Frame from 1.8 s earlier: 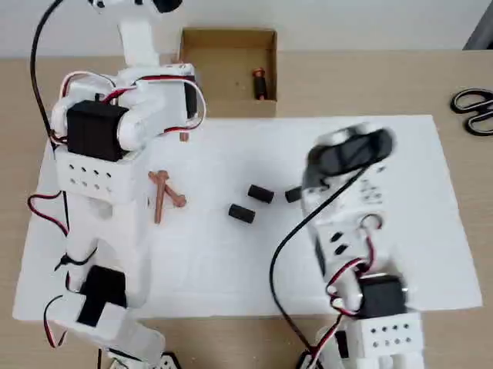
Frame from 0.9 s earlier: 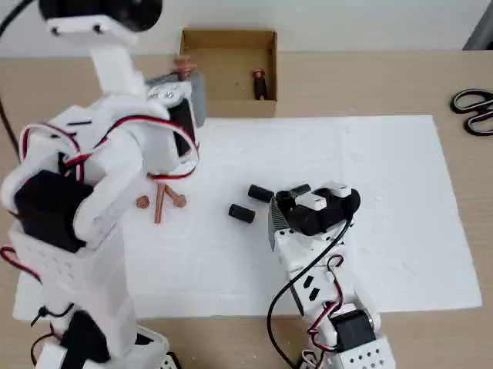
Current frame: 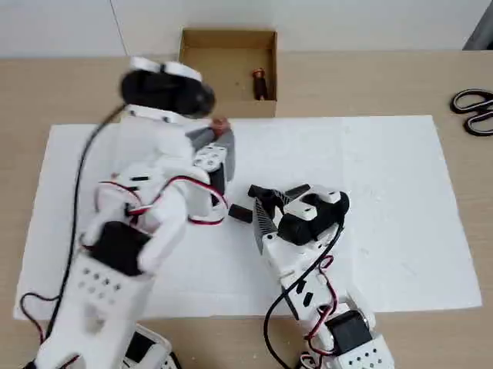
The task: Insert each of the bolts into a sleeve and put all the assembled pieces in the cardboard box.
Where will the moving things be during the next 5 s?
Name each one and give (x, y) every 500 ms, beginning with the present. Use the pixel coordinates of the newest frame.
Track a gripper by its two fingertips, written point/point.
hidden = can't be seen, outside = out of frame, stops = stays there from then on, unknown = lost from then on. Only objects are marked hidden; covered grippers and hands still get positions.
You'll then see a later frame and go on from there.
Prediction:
copper-coloured bolt: (220, 134) (233, 135) (247, 136) (257, 140) (253, 149) (255, 152) (255, 165) (257, 181) (259, 193) (267, 201) (277, 198)
black sleeve: (267, 201) (267, 201) (266, 201) (265, 202) (264, 202) (264, 202) (263, 203) hidden hidden hidden (277, 211)
left gripper: (213, 128)/(228, 129) (227, 129)/(242, 130) (241, 129)/(256, 130) (250, 133)/(265, 134) (246, 143)/(261, 143) (248, 146)/(262, 146) (248, 159)/(263, 160) (250, 176)/(265, 178) (249, 176)/(284, 186) (168, 165)/(219, 165) (62, 161)/(117, 140)
right gripper: (257, 201)/(275, 191) (257, 202)/(273, 190) (257, 203)/(272, 189) (256, 204)/(270, 189) (255, 205)/(268, 189) (255, 206)/(269, 190) (255, 206)/(269, 191) (255, 206)/(269, 192) (255, 207)/(270, 193) (261, 208)/(277, 198) (268, 202)/(286, 196)

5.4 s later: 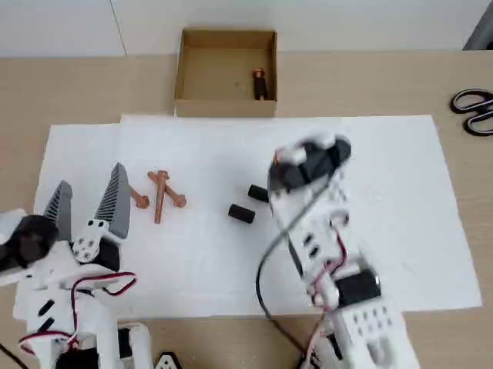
copper-coloured bolt: (280, 165) hidden hidden hidden hidden hidden (248, 86) stops
left gripper: (64, 181)/(119, 163) (65, 182)/(122, 166) (65, 183)/(124, 169) (65, 183)/(124, 169) (65, 183)/(124, 169) (66, 183)/(125, 169) (68, 183)/(126, 170) (68, 183)/(127, 171) (67, 182)/(127, 173) (66, 180)/(125, 172) (65, 177)/(123, 172)
right gripper: (271, 171)/(289, 166) (253, 122)/(270, 118) (235, 72)/(250, 70) (238, 64)/(254, 61) (241, 56)/(257, 53) (243, 57)/(260, 53) (242, 71)/(260, 67) (257, 61)/(283, 57) (280, 50)/(313, 45) (288, 104)/(309, 95) (297, 158)/(304, 145)

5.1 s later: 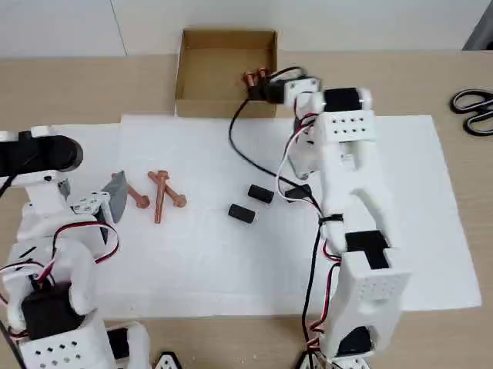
black sleeve: (261, 194) (261, 194) (261, 194) (273, 181) (286, 169) (299, 168) (307, 169) stops
left gripper: (65, 176)/(122, 171) (65, 176)/(123, 172) (65, 176)/(123, 172) (66, 177)/(124, 173) (67, 177)/(125, 174) (78, 165)/(135, 161) (105, 165)/(157, 163) (135, 181)/(174, 181) (140, 185)/(167, 186) (141, 185)/(168, 185) (150, 185)/(167, 186)
right gripper: (299, 169)/(303, 155) (265, 188)/(275, 169) (255, 201)/(263, 186) (268, 188)/(275, 174) (281, 176)/(288, 162) (294, 173)/(299, 160) (301, 174)/(306, 160) stops

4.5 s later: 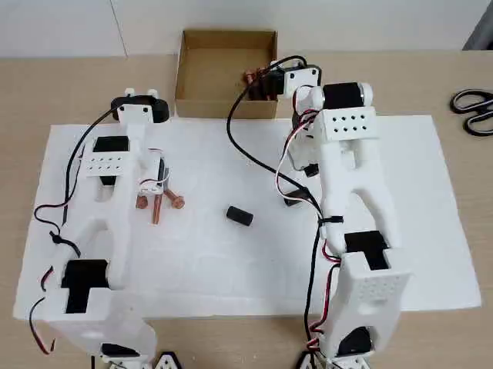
copper-coloured bolt: (159, 197) (159, 195) (157, 191) (151, 178) (153, 155) (160, 139) (165, 128) (173, 131) (200, 137) (233, 154) (246, 167)
black sleeve: (307, 169) (307, 169) (307, 169) (307, 169) (306, 171) (306, 174) (306, 176) hidden (261, 213) (253, 219) (252, 223)
left gripper: (141, 185)/(168, 185) (150, 185)/(167, 186) (154, 181)/(165, 183) (149, 166)/(159, 167) (150, 147)/(161, 149) (155, 136)/(168, 137) (160, 130)/(173, 130) (169, 134)/(181, 133) (195, 141)/(207, 140) (227, 157)/(239, 158) (240, 169)/(252, 171)
right gripper: (301, 174)/(306, 160) (301, 174)/(306, 160) (301, 174)/(306, 160) (301, 174)/(306, 160) (299, 175)/(309, 162) (297, 177)/(312, 166) (291, 182)/(311, 173) (270, 202)/(288, 194) (252, 218)/(269, 210) (243, 225)/(261, 215) (242, 228)/(260, 217)

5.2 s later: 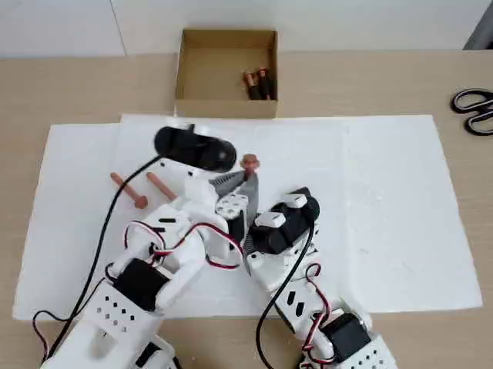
copper-coloured bolt: (250, 170) (248, 178) (246, 190) (247, 200) (251, 214) hidden hidden hidden hidden hidden (216, 88)
black sleeve: (252, 224) (252, 224) hidden hidden hidden hidden hidden (268, 50) hidden hidden (220, 93)
left gripper: (243, 171)/(255, 173) (242, 179)/(253, 181) (241, 191)/(253, 193) (240, 197)/(255, 200) (226, 203)/(257, 209) (172, 209)/(211, 211) (118, 215)/(165, 214) (75, 220)/(128, 216) stops
right gripper: (243, 228)/(260, 218) (243, 228)/(260, 218) (243, 228)/(261, 217) (244, 227)/(262, 217) (246, 215)/(264, 204) (249, 154)/(268, 146) (253, 93)/(272, 87) (253, 48)/(273, 44) (242, 66)/(260, 62) (231, 85)/(247, 81) (230, 80)/(256, 75)

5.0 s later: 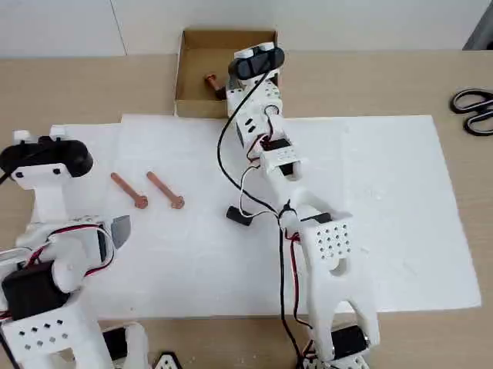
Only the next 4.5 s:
copper-coloured bolt: (216, 88) (205, 93) stops
left gripper: (75, 221)/(129, 218) (75, 221)/(129, 218) (75, 220)/(128, 215) (74, 220)/(128, 215) (74, 220)/(127, 215) (74, 220)/(127, 215) (74, 220)/(127, 215) (75, 221)/(129, 216) (106, 186)/(152, 184) (149, 188)/(183, 190)
right gripper: (230, 80)/(256, 75) (263, 22)/(302, 21) (281, 110)/(310, 108) (264, 148)/(287, 142) (246, 187)/(263, 176) (229, 225)/(239, 211) (231, 224)/(240, 210) (260, 177)/(270, 163) (273, 178)/(283, 163) (276, 179)/(285, 165)

